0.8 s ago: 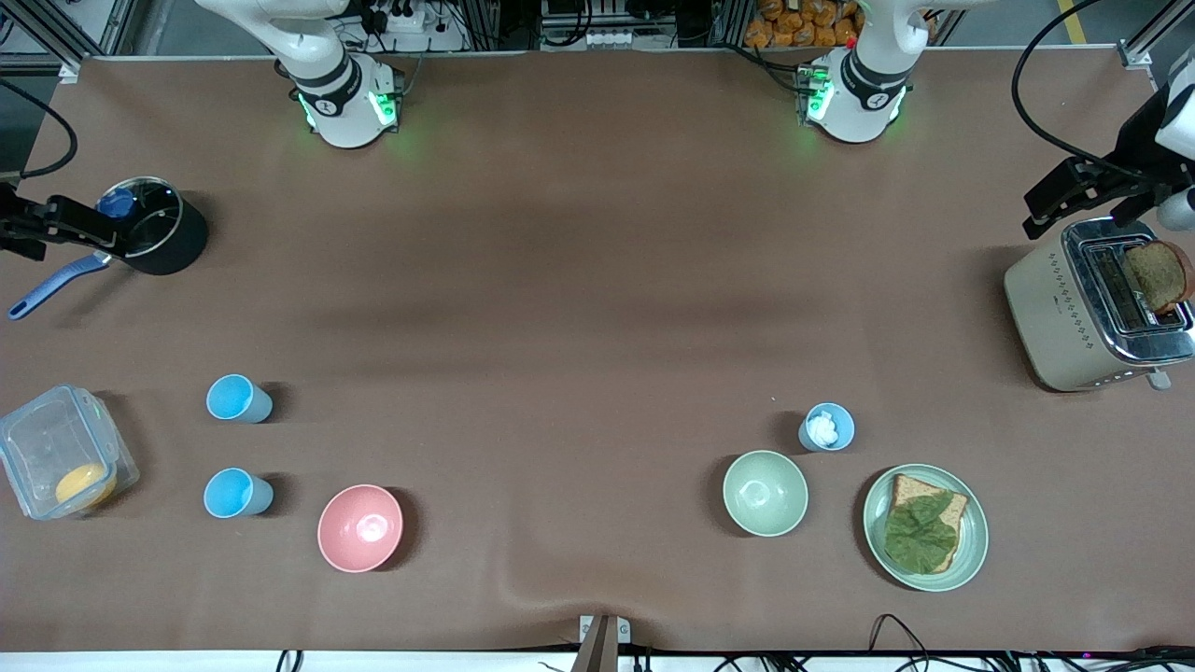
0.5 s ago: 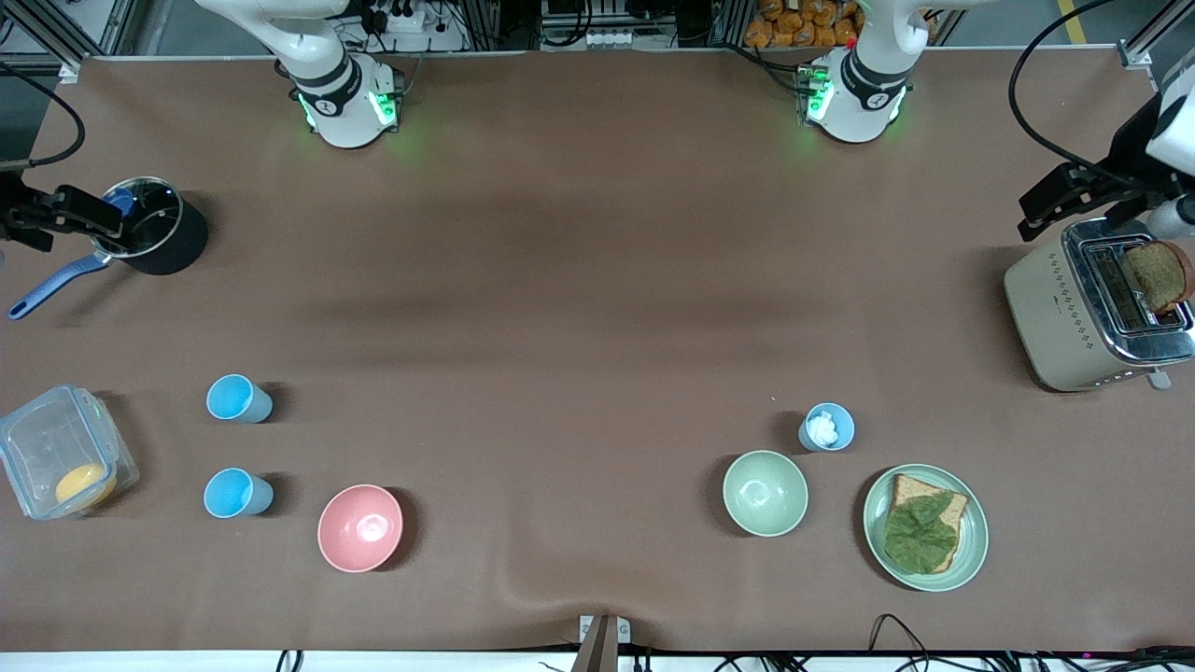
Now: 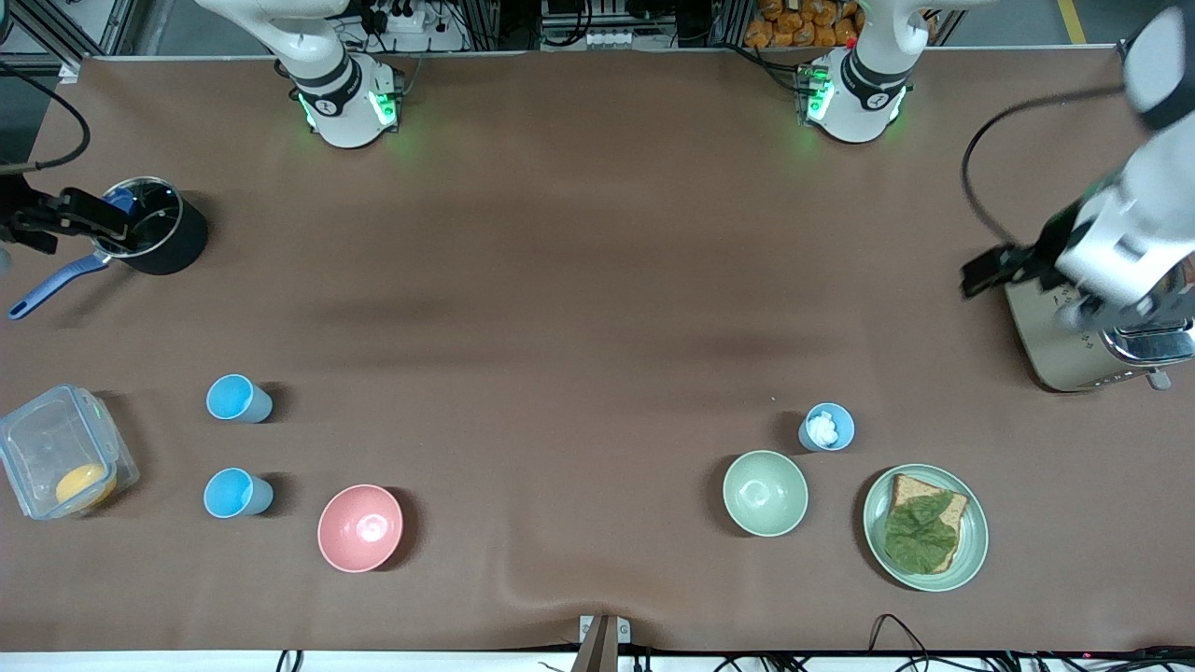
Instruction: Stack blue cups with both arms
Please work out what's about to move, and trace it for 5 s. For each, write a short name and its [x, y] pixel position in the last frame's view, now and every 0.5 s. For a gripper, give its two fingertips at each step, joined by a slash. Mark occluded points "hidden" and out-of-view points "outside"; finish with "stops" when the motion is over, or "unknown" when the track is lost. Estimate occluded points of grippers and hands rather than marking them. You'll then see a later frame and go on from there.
blue cup with white contents: [827, 427] [827, 427] [827, 427] [827, 427] [827, 427] [803, 417] [688, 358] [591, 311] [563, 311] stops
empty blue cup: [237, 398] [237, 398] [237, 398] [237, 398] [237, 398] [237, 398] [237, 398] [236, 393] [237, 396] [271, 391] [380, 366]
robot's left gripper: [965, 295]/[1035, 288] [898, 375]/[958, 370] [872, 397]/[925, 393] [845, 418]/[887, 415] [841, 427]/[863, 425] [833, 424]/[835, 424] [702, 358]/[704, 358] [602, 304]/[604, 303] [579, 306]/[581, 306] [562, 318]/[587, 313] [634, 353]/[688, 332]
robot's right gripper: [60, 248]/[134, 245] [94, 282]/[162, 281] [112, 338]/[165, 345] [143, 358]/[196, 362] [155, 384]/[207, 387] [171, 389]/[222, 391] [187, 393]/[235, 395] [212, 394]/[225, 395] [219, 397]/[221, 397] [242, 390]/[245, 390] [355, 371]/[357, 371]

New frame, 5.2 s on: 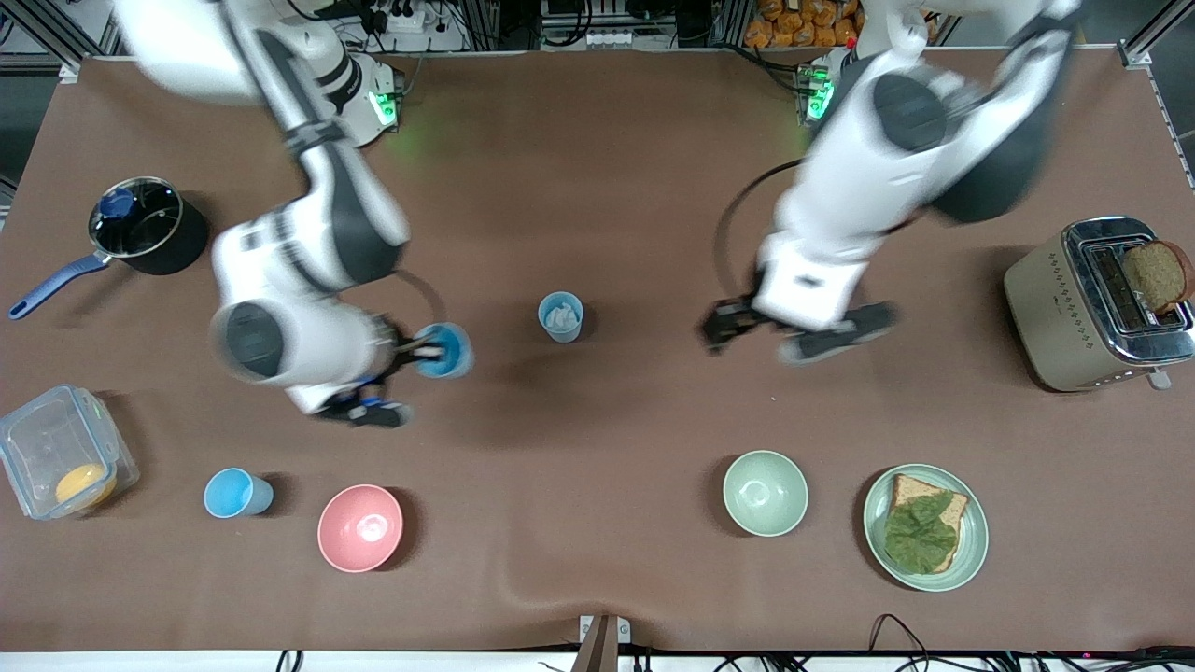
empty blue cup: [443, 351] [558, 296] [563, 297] stops
robot's left gripper: [712, 349]/[770, 327] [900, 296]/[969, 279] [944, 273]/[1015, 258] [949, 270]/[1021, 254] [944, 267]/[1016, 251] [944, 260]/[1016, 245] [943, 260]/[1015, 245] [953, 261]/[1025, 245] [977, 261]/[1051, 248] [979, 260]/[1055, 248] [992, 261]/[1068, 248]
robot's right gripper: [424, 350]/[426, 350] [535, 294]/[538, 294] [546, 288]/[548, 289] [543, 287]/[546, 288] [531, 284]/[558, 291] [477, 298]/[530, 307] [309, 336]/[367, 335] [143, 277]/[210, 276] [110, 247]/[184, 248] [83, 235]/[160, 237] [77, 211]/[155, 212]

